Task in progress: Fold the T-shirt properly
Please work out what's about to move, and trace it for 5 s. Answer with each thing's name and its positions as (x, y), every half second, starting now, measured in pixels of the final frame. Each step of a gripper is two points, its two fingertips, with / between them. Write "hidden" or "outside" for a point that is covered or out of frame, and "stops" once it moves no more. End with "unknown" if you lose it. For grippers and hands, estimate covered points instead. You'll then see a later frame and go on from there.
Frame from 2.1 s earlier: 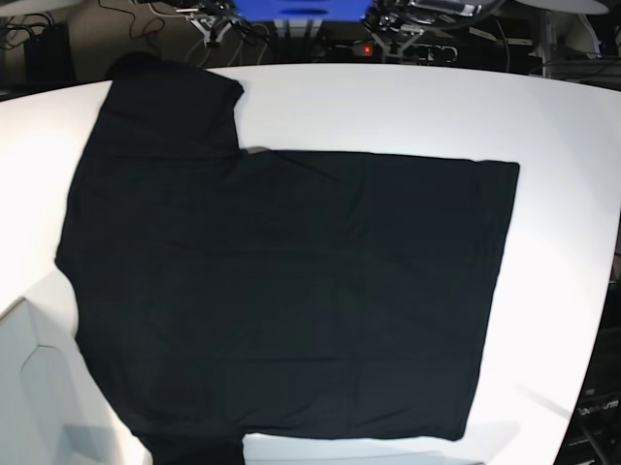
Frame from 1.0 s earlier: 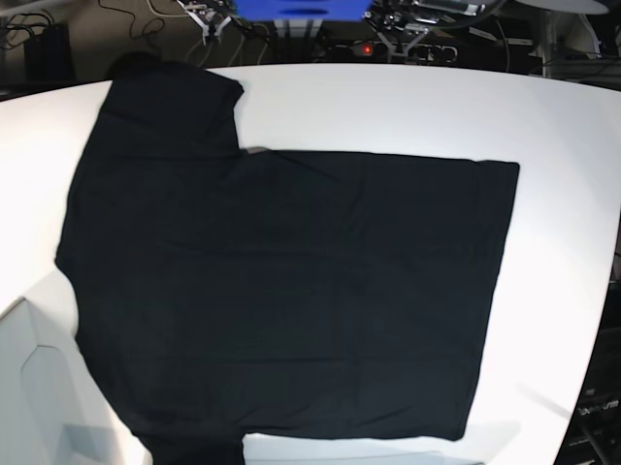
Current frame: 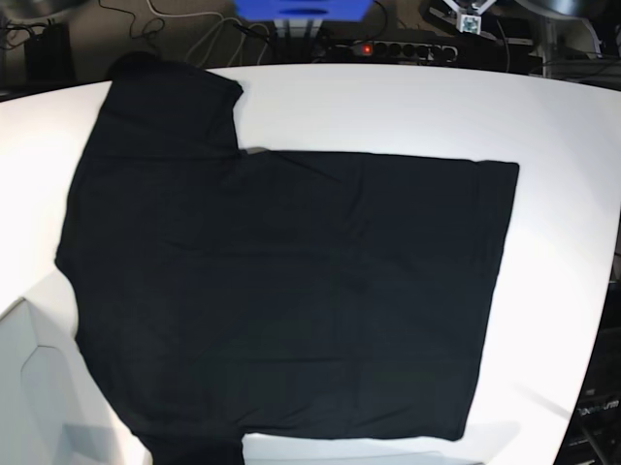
robot's left gripper: (448, 11)/(448, 11) (468, 33)/(468, 33) (515, 96)/(486, 93) (539, 166)/(513, 171) (516, 170)/(492, 175) (518, 166)/(495, 172) (510, 168)/(509, 168) (501, 168)/(500, 168) (533, 165)/(508, 173) (521, 160)/(495, 168) (510, 165)/(496, 169)
robot's right gripper: outside (176, 9)/(174, 9) (183, 33)/(160, 36) (171, 87)/(146, 89) (171, 90)/(146, 93) (172, 92)/(142, 94) (152, 104)/(119, 105) (154, 103)/(117, 105) (155, 106)/(118, 108) stops

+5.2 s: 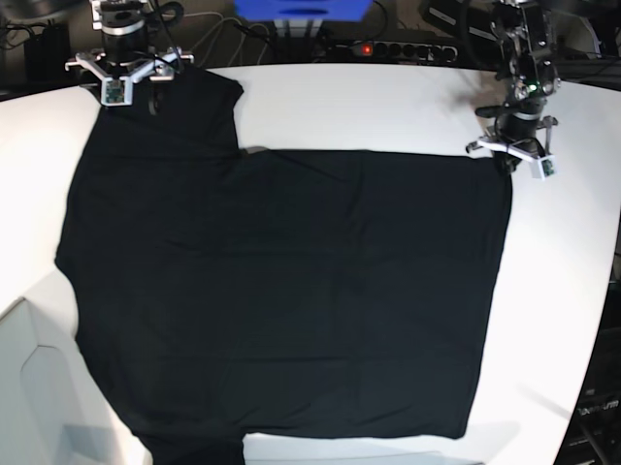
black T-shirt: (271, 274) (271, 274) (271, 274) (271, 274) (271, 274) (274, 279) (278, 288) (279, 309) (278, 329) (279, 336) (280, 339)
robot's left gripper: (503, 168)/(502, 168) (503, 167)/(502, 167) (503, 167)/(502, 167) (503, 167)/(502, 167) (503, 167)/(503, 167) (508, 178)/(507, 178) (538, 192)/(537, 192) (536, 246)/(535, 246) (518, 291)/(518, 291) (519, 304)/(518, 304) (518, 304)/(517, 304)
robot's right gripper: (155, 110)/(118, 111) (132, 119)/(97, 119) (125, 128)/(90, 129) (131, 123)/(98, 123) (131, 123)/(128, 123) (111, 128)/(108, 129) (105, 163)/(102, 163) (101, 239)/(99, 239) (99, 292)/(97, 292) (125, 336)/(122, 336) (128, 350)/(125, 350)

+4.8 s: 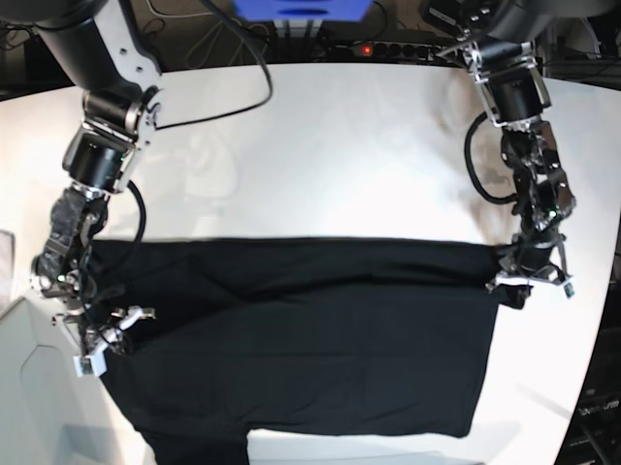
black T-shirt: (280, 339) (280, 340) (280, 340) (280, 340) (280, 340) (280, 340) (279, 333) (278, 325) (280, 343) (279, 344) (273, 298)
robot's left gripper: (518, 301)/(517, 301) (518, 311)/(517, 312) (528, 295)/(507, 308) (518, 262)/(498, 275) (515, 256)/(496, 269) (504, 259)/(503, 260) (506, 252)/(504, 253) (516, 247)/(515, 248) (542, 315)/(540, 316) (540, 305)/(539, 306) (516, 221)/(514, 222)
robot's right gripper: (129, 348)/(127, 348) (130, 336)/(127, 336) (130, 335)/(104, 337) (122, 293)/(94, 297) (85, 273)/(58, 272) (80, 268)/(56, 265) (79, 242)/(67, 240) (59, 225)/(55, 225) (54, 339)/(49, 340) (57, 320)/(53, 321) (46, 225)/(42, 226)

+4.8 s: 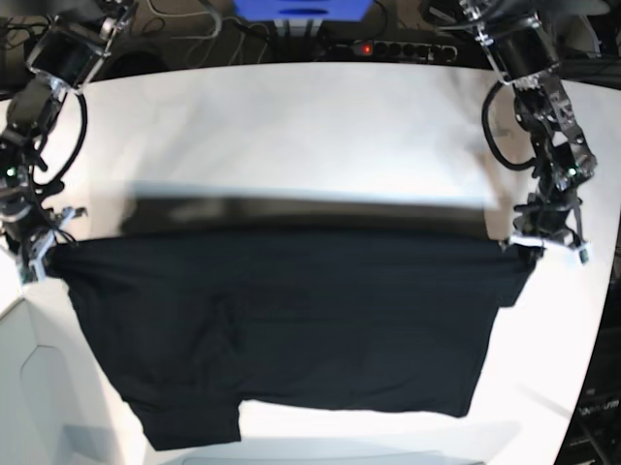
black T-shirt: (277, 322) (267, 262) (265, 235) (264, 228) stops
robot's left gripper: (532, 262)/(531, 263) (514, 172)/(513, 173) (508, 141)/(507, 142) (509, 130)/(507, 130) (526, 129)/(503, 137) (573, 224)/(548, 241) (513, 313)/(489, 328) (489, 314)/(463, 324) (472, 316)/(454, 320) (456, 317)/(455, 317) (459, 314)/(457, 314)
robot's right gripper: (49, 262)/(44, 263) (44, 179)/(40, 180) (48, 136)/(44, 137) (50, 127)/(35, 131) (36, 157)/(15, 160) (82, 288)/(60, 291) (103, 335)/(82, 329) (110, 319)/(88, 313) (111, 317)/(90, 312) (102, 327)/(80, 321) (92, 315)/(72, 306)

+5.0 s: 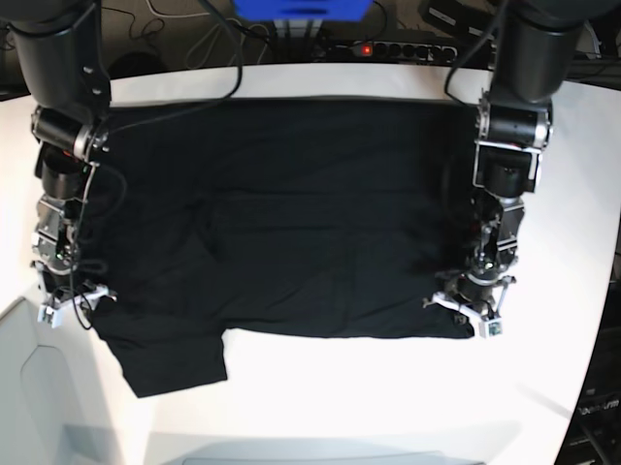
black T-shirt: (264, 228) (264, 228) (264, 223) (268, 203) (271, 181) (270, 176) (270, 175) (270, 175) (271, 176) stops
robot's left gripper: (459, 314)/(457, 314) (459, 312)/(457, 312) (468, 301)/(466, 302) (488, 290)/(487, 291) (500, 243)/(498, 244) (496, 205)/(484, 210) (532, 225)/(510, 237) (519, 226)/(498, 238) (502, 236)/(501, 236) (513, 256)/(512, 257) (512, 256)/(511, 257)
robot's right gripper: (92, 315)/(72, 306) (93, 308)/(87, 306) (84, 316)/(82, 316) (67, 307)/(64, 306) (65, 243)/(63, 243) (89, 217)/(73, 217) (103, 228)/(77, 228) (102, 228)/(76, 227) (102, 228)/(76, 227) (103, 265)/(74, 263) (118, 275)/(91, 273)

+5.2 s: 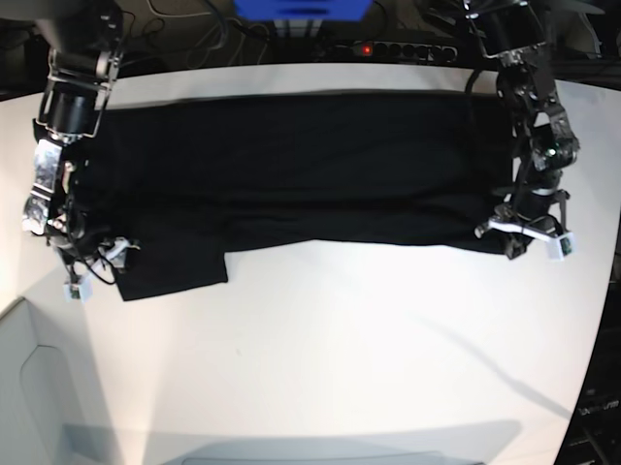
black T-shirt: (275, 177) (276, 179) (278, 180) (280, 182) (282, 171) (278, 167) (278, 167) (278, 167) (277, 165) (276, 160) (276, 157)
robot's left gripper: (512, 256)/(511, 257) (514, 258)/(512, 259) (517, 259)/(516, 259) (529, 266)/(528, 266) (541, 234)/(540, 235) (528, 207)/(526, 208) (528, 207)/(527, 208) (527, 204)/(526, 204) (529, 200)/(528, 200) (547, 196)/(546, 196) (534, 175)/(533, 175)
robot's right gripper: (130, 265)/(104, 264) (142, 266)/(130, 267) (131, 270)/(129, 271) (109, 282)/(107, 282) (115, 198)/(112, 199) (121, 159)/(113, 163) (90, 187)/(58, 193) (96, 186)/(68, 188) (71, 193)/(69, 193) (58, 186)/(56, 186) (54, 173)/(52, 174)

